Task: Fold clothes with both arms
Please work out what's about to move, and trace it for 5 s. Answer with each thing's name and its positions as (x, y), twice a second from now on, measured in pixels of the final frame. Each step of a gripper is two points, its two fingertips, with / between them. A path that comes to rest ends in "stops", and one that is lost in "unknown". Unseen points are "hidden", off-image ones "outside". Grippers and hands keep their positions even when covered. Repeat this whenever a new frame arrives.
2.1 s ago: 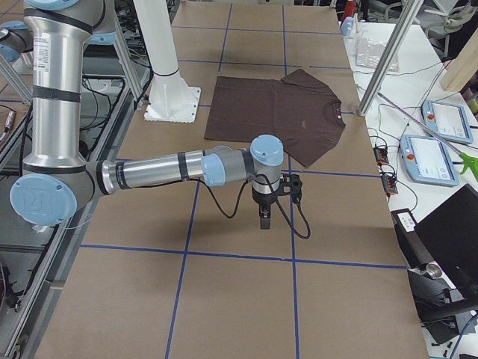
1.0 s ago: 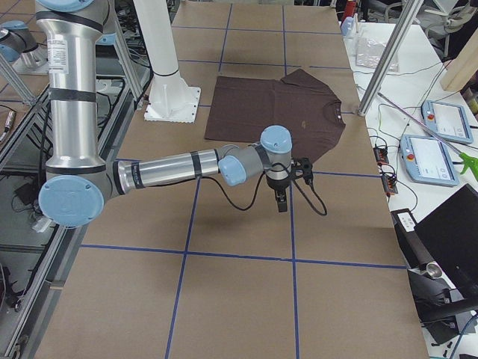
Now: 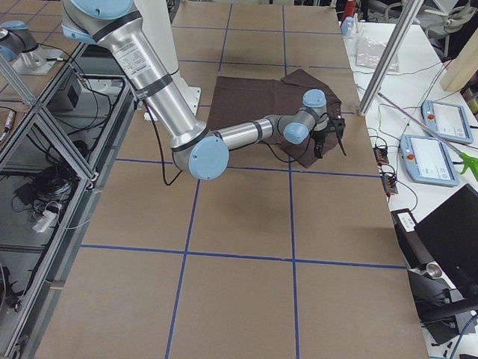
robot's left gripper: (276, 0)/(270, 5) (277, 0)/(271, 5) (277, 0)/(271, 5) outside/(271, 4) outside/(271, 4) outside/(271, 4) outside/(271, 3) outside/(271, 3) outside/(276, 4) (293, 20)/(290, 25) (301, 46)/(302, 52)
robot's right gripper: (321, 143)/(319, 158) (317, 153)/(314, 167) (313, 159)/(311, 169) (311, 160)/(310, 169) (309, 161)/(307, 169) (307, 164)/(307, 165) (308, 144)/(308, 144) (309, 129)/(309, 129) (310, 125)/(309, 129) (308, 112)/(306, 126) (298, 115)/(295, 132)

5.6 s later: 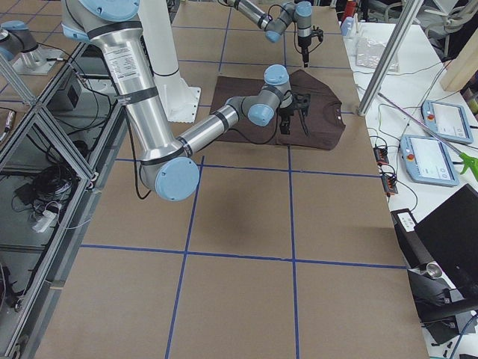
robot's left gripper: (304, 62)/(305, 68) (300, 67)/(301, 72) (300, 68)/(301, 73) (300, 69)/(300, 73) (300, 70)/(300, 73) (304, 73)/(304, 73) (303, 81)/(304, 81) (303, 86)/(303, 86) (305, 88)/(305, 88) (302, 83)/(303, 87) (284, 71)/(285, 73)
robot's right gripper: (291, 116)/(288, 133) (291, 116)/(288, 133) (291, 115)/(288, 133) (291, 116)/(288, 133) (291, 117)/(287, 134) (291, 117)/(287, 135) (290, 118)/(287, 136) (290, 120)/(286, 137) (290, 121)/(286, 138) (285, 115)/(280, 131) (254, 108)/(245, 122)

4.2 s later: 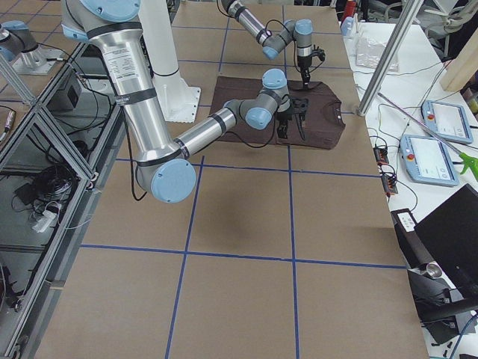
robot's left gripper: (305, 88)/(305, 88) (294, 78)/(295, 81) (280, 68)/(281, 70) (279, 67)/(280, 70) (279, 67)/(280, 70) (279, 67)/(280, 70) (279, 67)/(280, 70) (279, 66)/(280, 68) (263, 62)/(266, 64) (243, 66)/(246, 70) (228, 72)/(231, 77)
robot's right gripper: (289, 120)/(285, 137) (275, 109)/(268, 125) (239, 111)/(229, 123) (223, 123)/(212, 133) (216, 128)/(206, 137) (212, 131)/(202, 139) (210, 134)/(203, 140) (206, 136)/(206, 136) (205, 132)/(205, 133) stops

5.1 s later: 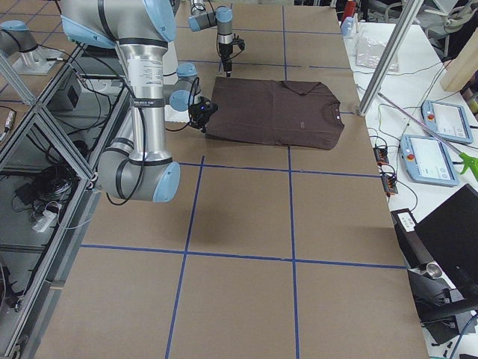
dark brown T-shirt: (273, 112) (273, 112) (273, 112) (272, 112) (269, 110) (269, 109) (279, 110) (289, 112) (295, 112) stops
robot's left gripper: (226, 72)/(229, 78) (217, 75)/(220, 81) (217, 75)/(219, 80) (218, 78)/(218, 79) (216, 74)/(216, 74) (212, 66)/(212, 66) (244, 70)/(244, 70) (282, 71)/(282, 71) (301, 72)/(302, 72) (309, 71)/(309, 71) (310, 72)/(310, 73)
robot's right gripper: (204, 132)/(204, 132) (204, 132)/(203, 132) (204, 132)/(204, 132) (204, 132)/(204, 132) (204, 131)/(204, 131) (202, 122)/(202, 123) (235, 115)/(235, 115) (282, 125)/(282, 125) (308, 131)/(308, 131) (316, 136)/(316, 136) (317, 139)/(317, 139)

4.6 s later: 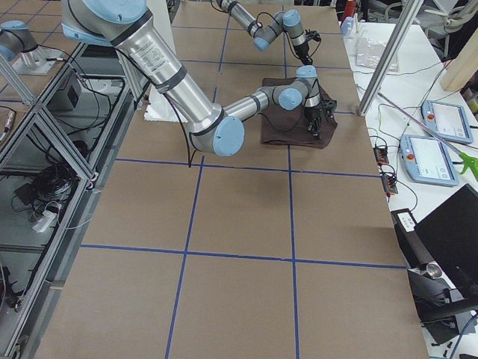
dark brown T-shirt: (297, 113) (297, 113) (297, 113) (297, 113) (297, 113) (297, 113) (295, 114) (269, 121) (245, 127) (238, 128) (238, 128)
robot's left gripper: (309, 72)/(309, 72) (310, 72)/(310, 73) (308, 70)/(311, 72) (306, 69)/(309, 71) (306, 69)/(309, 71) (306, 68)/(309, 71) (306, 69)/(309, 71) (305, 70)/(308, 72) (293, 75)/(295, 76) (281, 73)/(284, 73) (260, 71)/(264, 71)
robot's right gripper: (317, 138)/(317, 138) (317, 139)/(317, 139) (315, 132)/(313, 138) (279, 132)/(273, 140) (265, 134)/(258, 142) (268, 137)/(261, 145) (265, 140)/(264, 141) (248, 130)/(248, 130) (195, 120)/(195, 120) (202, 103)/(193, 114) (250, 94)/(240, 109)

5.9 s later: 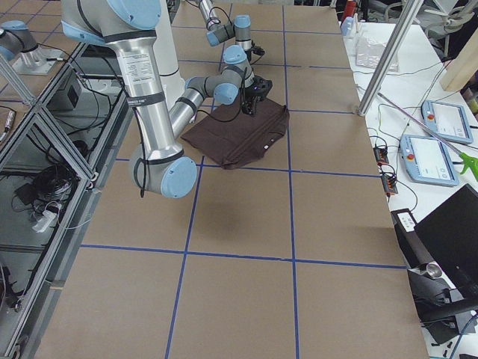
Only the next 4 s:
dark brown T-shirt: (238, 128) (239, 127) (240, 126) (244, 125) (258, 120) (272, 115) (278, 114) stops
robot's left gripper: (244, 84)/(248, 86) (241, 87)/(245, 89) (243, 89)/(244, 90) (254, 82)/(254, 82) (281, 81)/(281, 81) (313, 86)/(313, 86) (319, 85)/(320, 86) (302, 74)/(304, 75) (299, 71)/(303, 71)
robot's right gripper: (262, 99)/(253, 114) (262, 101)/(253, 116) (263, 99)/(253, 114) (263, 99)/(254, 114) (264, 97)/(255, 112) (265, 93)/(256, 109) (262, 89)/(255, 106) (253, 92)/(246, 107) (243, 106)/(241, 118)

